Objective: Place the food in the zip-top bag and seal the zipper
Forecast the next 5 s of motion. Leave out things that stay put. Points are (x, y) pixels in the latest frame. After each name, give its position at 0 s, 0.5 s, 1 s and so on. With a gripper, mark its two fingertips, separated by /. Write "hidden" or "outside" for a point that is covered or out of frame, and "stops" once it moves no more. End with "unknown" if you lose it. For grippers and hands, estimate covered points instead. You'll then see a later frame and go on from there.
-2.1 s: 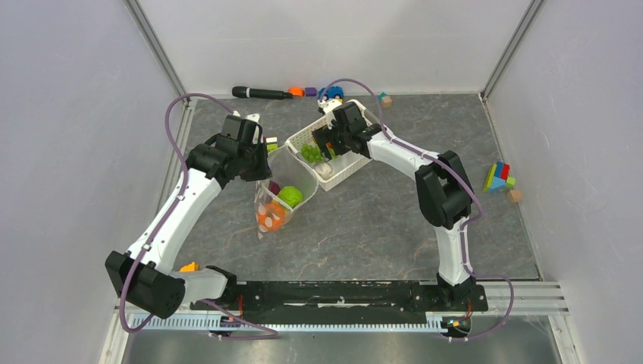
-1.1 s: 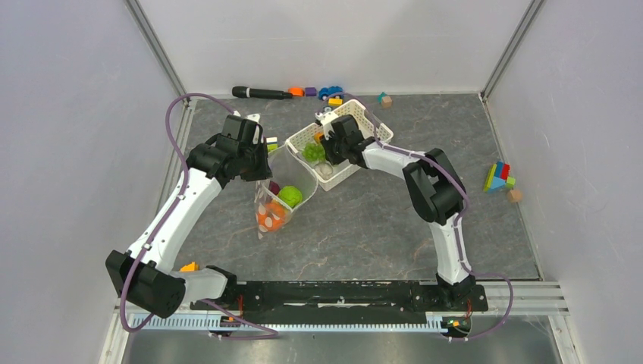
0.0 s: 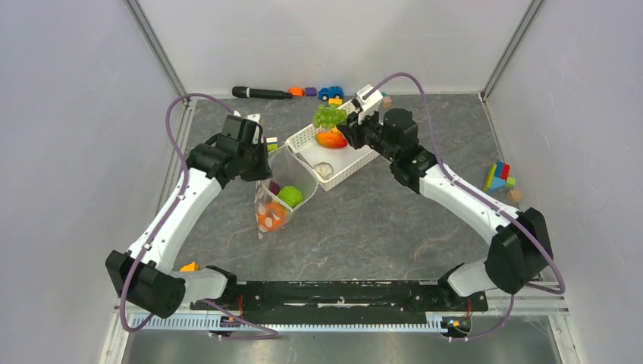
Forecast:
green grape bunch: (330, 118) (305, 153) (288, 182) (282, 171) (282, 172) (282, 183) (287, 181) stops
robot's right gripper: (338, 124)/(342, 121) (319, 158)/(320, 153) (299, 178)/(300, 174) (293, 170)/(296, 166) (289, 172)/(294, 167) (278, 178)/(295, 164) (281, 166)/(300, 141) (324, 132)/(348, 113) (341, 143)/(359, 125) (334, 149)/(348, 134) (329, 152)/(337, 141)

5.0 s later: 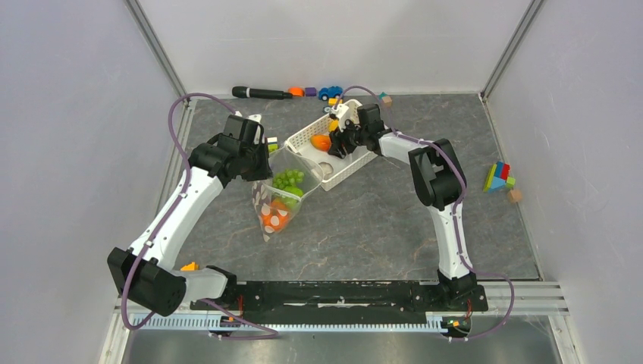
orange-red mango: (327, 144) (327, 148) (334, 124) (308, 148) (288, 169) (281, 178) (276, 187) (267, 193) stops
robot's right gripper: (329, 152)/(337, 142) (330, 155)/(337, 146) (339, 135)/(348, 125) (314, 165)/(320, 150) (295, 177)/(300, 162) (287, 179)/(295, 165) (282, 183)/(297, 160) (290, 169)/(306, 141) (332, 127)/(359, 118) (335, 124)/(360, 126) (336, 122)/(359, 128)

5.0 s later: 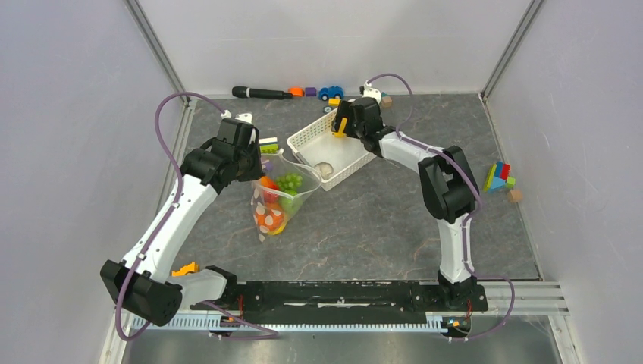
clear zip-top bag with white dots: (282, 192) (282, 192) (279, 193) (268, 193) (258, 190) (264, 189) (285, 189) (289, 190) stops
green grape bunch: (289, 183) (289, 183) (287, 184) (278, 185) (266, 180) (273, 180) (295, 181) (299, 184) stops
orange-red mango: (268, 189) (268, 189) (265, 189) (257, 188) (248, 185) (254, 184) (274, 182) (281, 180) (283, 176) (285, 172) (283, 169)
yellow lemon: (342, 127) (341, 128) (339, 130) (340, 132) (341, 123) (337, 123) (323, 145) (303, 168) (298, 183) (291, 194) (290, 194)
round green fruit: (289, 203) (289, 203) (286, 203) (275, 202) (265, 198) (270, 198) (290, 200) (294, 202) (298, 199) stops
round orange fruit: (269, 218) (269, 218) (265, 218) (252, 215) (241, 211) (248, 211) (269, 210) (272, 210) (277, 208) (274, 206) (272, 205)
robot's left gripper: (261, 172)/(261, 172) (261, 172)/(261, 172) (258, 170)/(258, 170) (251, 168)/(251, 168) (239, 166)/(239, 166) (248, 164)/(248, 164) (272, 162)/(272, 162) (277, 163)/(277, 163) stops
robot's right gripper: (335, 122)/(359, 127) (336, 124)/(358, 131) (336, 117)/(353, 123) (340, 119)/(353, 124) (340, 111)/(352, 114) (338, 110)/(350, 110) (329, 136)/(336, 127) (303, 164)/(308, 150) (295, 180)/(304, 165) (295, 189)/(304, 166) (316, 165)/(321, 143)

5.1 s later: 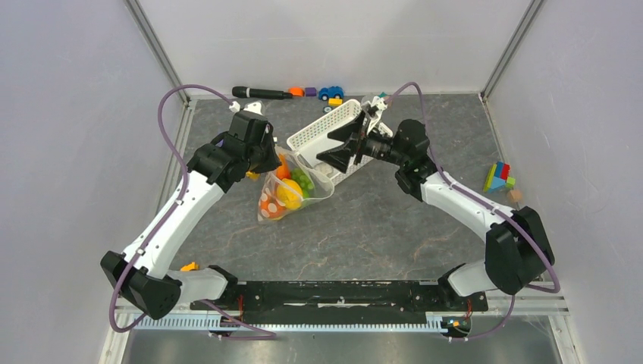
white garlic bulb: (323, 170) (323, 170) (323, 170) (323, 170) (325, 168) (329, 164) (332, 151) (322, 162) (303, 180) (296, 186) (298, 183)
robot's right gripper: (318, 154)/(328, 135) (327, 137)/(349, 129) (313, 155)/(335, 144) (314, 165)/(335, 154) (323, 167)/(334, 161) (328, 157)/(328, 157) (335, 134)/(335, 134) (320, 147)/(320, 147) (295, 173)/(295, 172) (288, 177)/(288, 176) (295, 163)/(296, 162)

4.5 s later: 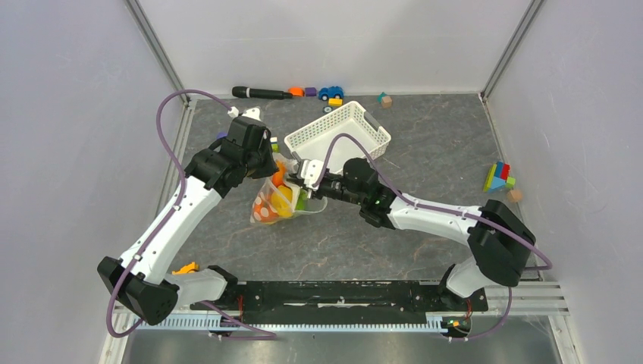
clear zip-top bag with white dots: (285, 193) (287, 194) (289, 194) (291, 194) (296, 195) (304, 203) (314, 220) (318, 234) (323, 238) (324, 234) (329, 215)
green grape bunch: (299, 194) (303, 193) (307, 191) (309, 187) (313, 192) (320, 205) (331, 229) (334, 244) (342, 242) (343, 238) (350, 224)
orange-red mango: (279, 175) (282, 176) (285, 178) (285, 179) (287, 178) (299, 185) (318, 203) (331, 217) (338, 217) (342, 216) (348, 207)
yellow lemon: (283, 201) (287, 201) (291, 201) (295, 201) (296, 203) (302, 212) (313, 231) (314, 243) (315, 247) (313, 240) (319, 218)
white garlic bulb: (296, 186) (298, 183) (300, 181) (301, 181) (302, 182) (310, 190) (320, 210) (317, 224) (322, 227) (324, 221) (333, 205)
round green fruit: (296, 203) hidden hidden hidden hidden (313, 215) (323, 237) (323, 252) (326, 256) (325, 250) (332, 230)
round orange fruit: (266, 209) (270, 211) (274, 212) (280, 214) (280, 214) (283, 219) (292, 229) (295, 233) (304, 237) (310, 232) (323, 207)
robot's left gripper: (276, 166)/(276, 166) (279, 166)/(279, 166) (285, 167)/(285, 167) (286, 167)/(286, 167) (286, 167)/(286, 167) (300, 176)/(300, 176) (320, 198)/(320, 198) (328, 215)/(328, 215) (327, 217)/(327, 217) (323, 211)/(324, 212) (308, 184)/(327, 200)
robot's right gripper: (288, 177)/(288, 176) (295, 163)/(296, 162) (292, 165)/(295, 163) (286, 170)/(306, 156) (295, 172)/(315, 147) (334, 179)/(352, 153) (342, 216)/(349, 184) (335, 224)/(336, 194) (336, 222)/(336, 212) (337, 219)/(337, 219) (347, 192)/(347, 192)

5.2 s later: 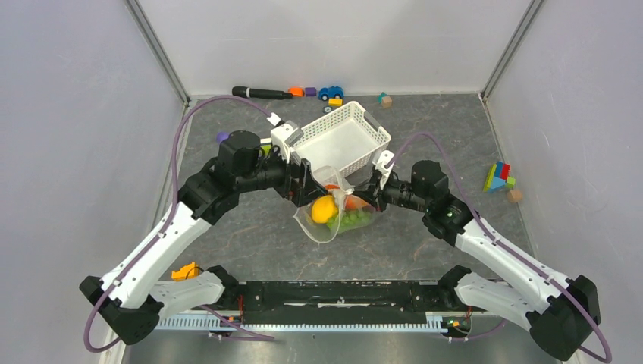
clear zip-top bag with white dots: (333, 207) (337, 205) (340, 205) (334, 215) (333, 217) (333, 217) (330, 217) (331, 209) (336, 200) (339, 197) (340, 196)
green grape bunch: (355, 217) (359, 217) (360, 219) (350, 232) (350, 235) (350, 236) (349, 236) (347, 229) (348, 219) (352, 213) (353, 210)
orange-red mango: (352, 202) (357, 201) (361, 204) (355, 222) (351, 226) (350, 229) (347, 226) (347, 215) (353, 203) (359, 196) (361, 192)
yellow lemon: (323, 209) (327, 207) (328, 208) (317, 217) (318, 222) (318, 222) (317, 222) (316, 213) (319, 202) stops
white garlic bulb: (339, 199) (342, 197) (342, 201) (328, 228) (329, 233) (331, 234) (329, 234) (328, 222) (331, 207) (335, 203) (337, 199)
round green fruit: (337, 221) (341, 218) (344, 219) (339, 235) (340, 238) (341, 238) (340, 238) (335, 230) (333, 220) (338, 214) (340, 212)
dark purple fruit: hidden hidden hidden hidden hidden hidden hidden hidden (371, 214) (375, 208) (377, 203)
robot's left gripper: (308, 174)/(327, 191) (308, 193)/(326, 201) (308, 192)/(308, 192) (309, 197)/(309, 197) (311, 199)/(311, 199) (311, 201)/(311, 201) (311, 202)/(311, 202) (293, 198)/(317, 203) (305, 171)/(326, 189) (347, 163)/(356, 190) (351, 175)/(354, 191)
robot's right gripper: (350, 190)/(350, 190) (361, 190)/(361, 190) (375, 192)/(375, 191) (366, 215)/(372, 198) (346, 259)/(342, 232) (335, 241)/(336, 218) (336, 230)/(336, 230) (336, 216)/(336, 216) (345, 195)/(345, 195) (353, 186)/(353, 186) (355, 181)/(355, 181)

